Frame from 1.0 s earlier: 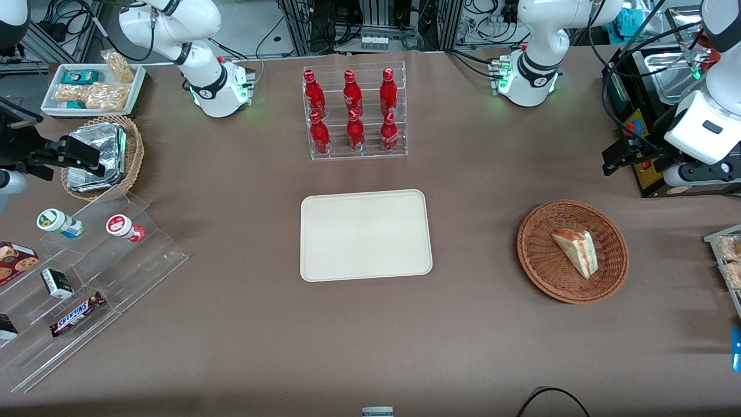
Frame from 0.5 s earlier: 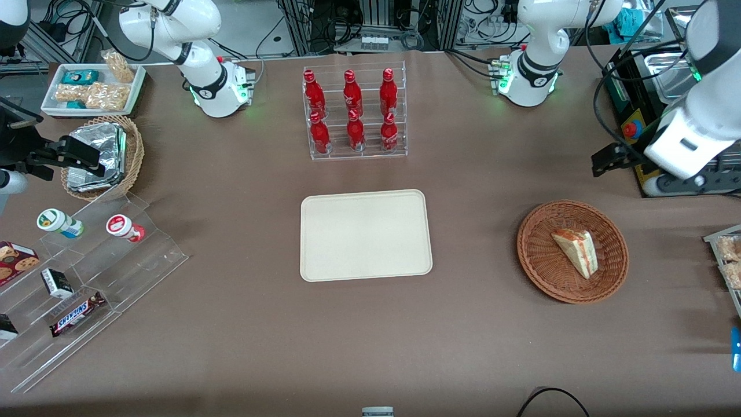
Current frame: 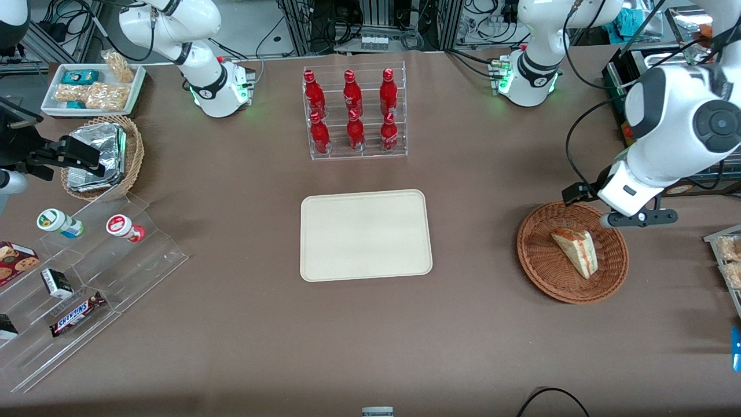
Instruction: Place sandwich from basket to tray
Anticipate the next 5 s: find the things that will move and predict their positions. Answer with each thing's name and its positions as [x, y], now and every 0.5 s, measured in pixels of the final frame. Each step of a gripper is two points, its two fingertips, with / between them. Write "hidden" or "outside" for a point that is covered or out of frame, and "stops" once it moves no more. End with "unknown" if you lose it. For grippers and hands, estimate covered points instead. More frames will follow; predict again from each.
wedge sandwich: [577, 250] [577, 250] [577, 250] [568, 249] [545, 245] [484, 243] [414, 238] [375, 234] [367, 233] stops
gripper: [568, 203]/[606, 200] [576, 223]/[607, 212] [575, 253]/[599, 237] [571, 250]/[582, 240] [557, 239]/[563, 238] [482, 232]/[488, 232] [407, 229]/[412, 228] [367, 224]/[372, 223] [363, 225]/[370, 224] [351, 227]/[380, 225] [392, 213]/[428, 204]

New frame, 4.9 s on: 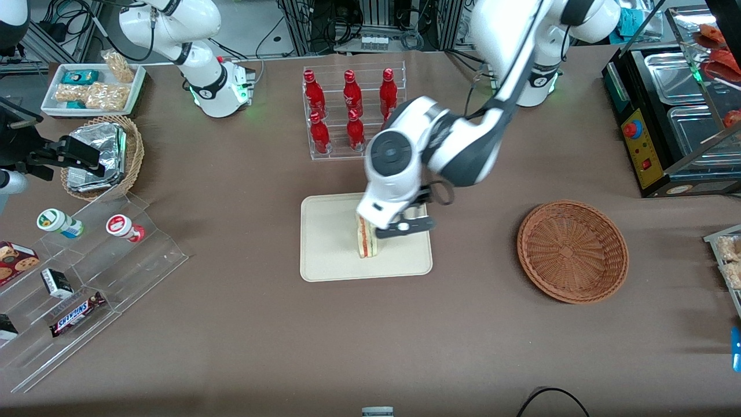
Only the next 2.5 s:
gripper: [383, 212]/[418, 205] [441, 224]/[478, 214] [488, 215]/[526, 206] [536, 184]/[579, 184] [596, 167]/[644, 170] [644, 161]/[694, 158]

